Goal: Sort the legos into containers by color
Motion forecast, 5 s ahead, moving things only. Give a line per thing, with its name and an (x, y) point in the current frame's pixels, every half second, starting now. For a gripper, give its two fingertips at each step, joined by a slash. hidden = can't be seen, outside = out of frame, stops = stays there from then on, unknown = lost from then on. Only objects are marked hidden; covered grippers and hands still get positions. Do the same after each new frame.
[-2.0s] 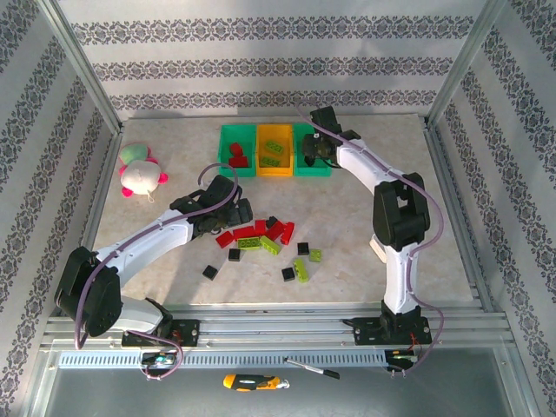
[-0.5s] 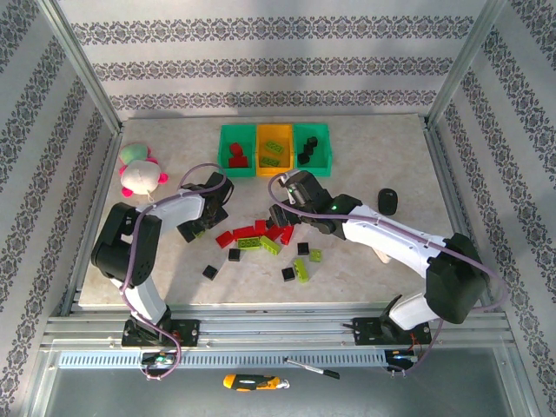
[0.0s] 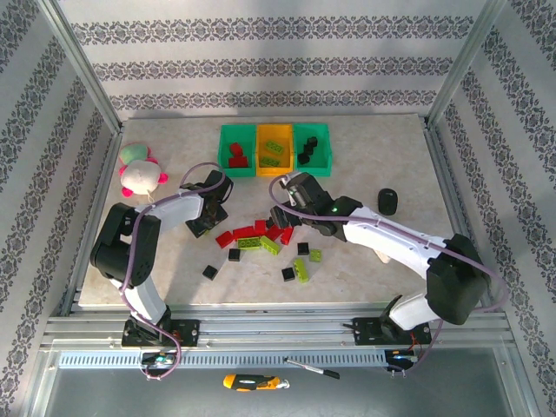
long lime green lego brick: (204, 230) hidden hidden hidden (276, 160) (276, 160) (276, 160) (276, 160) (276, 160) hidden (276, 160)
robot's left gripper: (200, 229)/(215, 218) (228, 188)/(245, 179) (254, 151)/(272, 145) (259, 148)/(287, 147) (265, 135)/(296, 144) (256, 189)/(280, 208) (259, 214)/(278, 237) (257, 216)/(275, 240) (244, 222)/(266, 243) (238, 221)/(262, 239) (217, 216)/(247, 223)
robot's right gripper: (277, 212)/(300, 202) (295, 209)/(319, 202) (302, 211)/(326, 206) (304, 211)/(328, 207) (306, 231)/(329, 229) (310, 256)/(328, 257) (312, 258)/(325, 259) (316, 249)/(325, 250) (292, 185)/(301, 186) (271, 155)/(279, 155) (266, 152)/(287, 151)

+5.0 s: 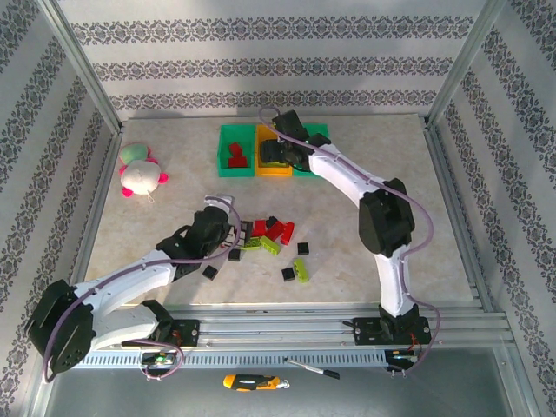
red lego brick: hidden (224, 239) (224, 239) (224, 240) hidden hidden hidden (236, 155) stops
robot's left gripper: (216, 215)/(246, 222) (202, 213)/(234, 210) (204, 238)/(230, 226) (207, 245)/(227, 234) (212, 245)/(225, 238) (210, 200)/(223, 193) (221, 153)/(233, 146) (221, 151)/(241, 142) (212, 157)/(241, 148) (215, 208)/(247, 205) (211, 215)/(242, 211)
robot's right gripper: (266, 152)/(287, 151) (264, 188)/(289, 180) (280, 212)/(305, 203) (280, 211)/(305, 203) (280, 210)/(305, 202) (279, 209)/(304, 201) (278, 208)/(303, 201) (278, 209)/(303, 202) (284, 218)/(306, 217) (283, 234)/(302, 234) (286, 235)/(303, 235)

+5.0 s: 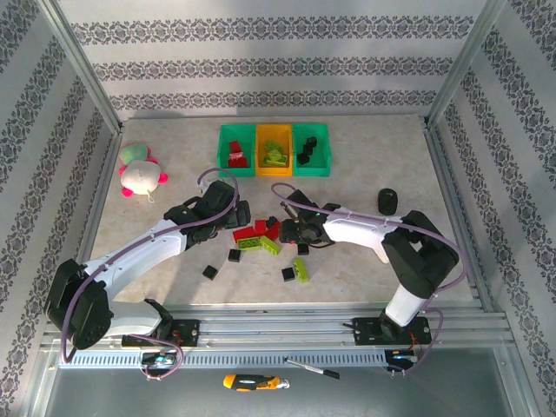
long red lego brick: (289, 233) hidden hidden hidden hidden hidden (239, 158) stops
robot's left gripper: (211, 215)/(242, 211) (212, 216)/(243, 212) (208, 219)/(238, 224) (205, 223)/(235, 229) (202, 226)/(232, 228) (197, 243)/(228, 242) (202, 263)/(225, 261) (208, 273)/(220, 272) (217, 257)/(228, 257) (278, 180)/(288, 182) (312, 146)/(321, 149)
robot's right gripper: (286, 235)/(303, 235) (290, 235)/(298, 236) (273, 207)/(279, 207) (238, 169)/(244, 168) (230, 150)/(240, 147) (232, 158)/(251, 150) (263, 191)/(284, 185) (268, 191)/(289, 185) (274, 189)/(295, 185) (310, 189)/(333, 188) (327, 200)/(349, 200)

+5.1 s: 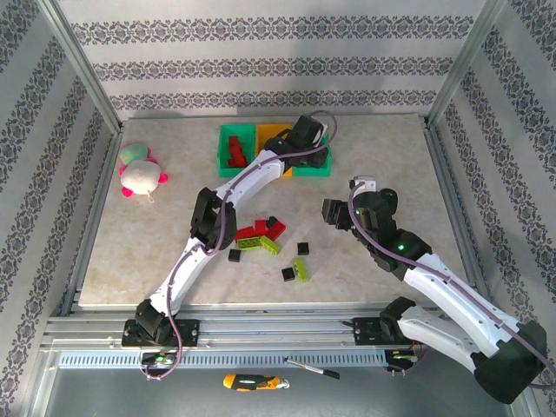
small black lego brick: (303, 248) (303, 248) (303, 248) hidden hidden hidden hidden hidden (302, 162) stops
robot's left gripper: (312, 151)/(320, 154) (306, 148)/(330, 159) (270, 159)/(297, 173) (228, 215)/(253, 236) (232, 233)/(251, 258) (239, 230)/(259, 255) (249, 225)/(270, 245) (247, 223)/(268, 243) (250, 230)/(265, 259) (250, 244)/(261, 275) (251, 244)/(262, 275)
robot's right gripper: (328, 201)/(351, 202) (328, 207)/(350, 207) (310, 236)/(332, 235) (296, 243)/(317, 242) (297, 246)/(308, 245) (297, 225)/(305, 225) (306, 161)/(314, 162) (300, 147)/(314, 149) (292, 186)/(313, 183) (298, 265)/(319, 261) (298, 274)/(314, 271)

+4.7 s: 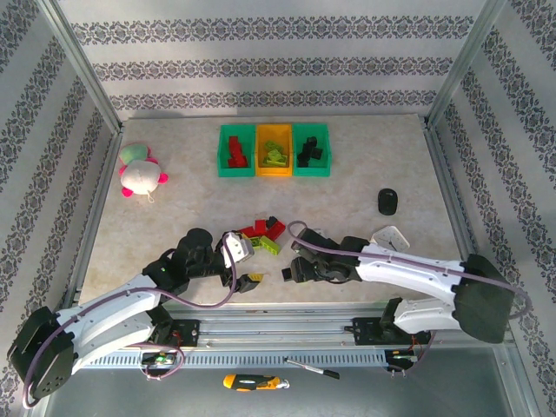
robot's left gripper: (251, 244)/(262, 275) (252, 244)/(262, 276) (252, 244)/(262, 275) (251, 239)/(264, 269) (248, 235)/(263, 264) (245, 234)/(262, 260) (233, 222)/(258, 239) (220, 244)/(249, 252) (226, 256)/(242, 258) (228, 252)/(239, 253) (264, 193)/(274, 194)
robot's right gripper: (298, 271)/(319, 268) (298, 276)/(313, 273) (300, 274)/(306, 273) (281, 216)/(286, 216) (272, 154)/(277, 154) (267, 137)/(279, 137) (272, 151)/(292, 148) (290, 195)/(313, 189) (293, 194)/(316, 189) (293, 194)/(316, 189) (306, 190)/(329, 187)

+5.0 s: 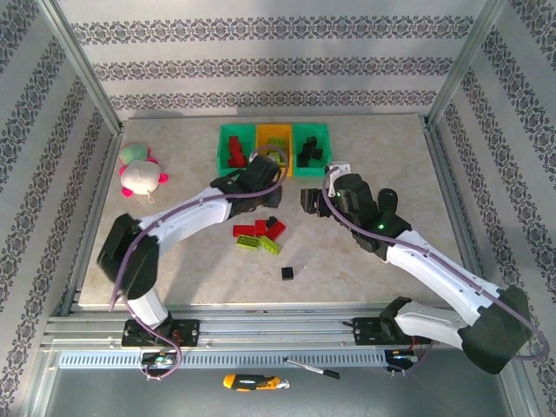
robot's left gripper: (265, 192)/(275, 193) (308, 152)/(317, 154) (303, 147)/(327, 156) (272, 140)/(303, 150) (220, 180)/(252, 186) (212, 190)/(244, 195) (214, 191)/(246, 196) (235, 209)/(262, 221) (255, 210)/(278, 227) (253, 209)/(277, 226) (239, 212)/(265, 223)
robot's right gripper: (306, 190)/(330, 187) (322, 195)/(346, 194) (324, 198)/(348, 197) (295, 235)/(317, 229) (276, 273)/(300, 267) (277, 278)/(293, 274) (282, 277)/(291, 275) (296, 217)/(304, 217) (304, 158)/(311, 158) (299, 149)/(311, 149) (293, 170)/(314, 165)

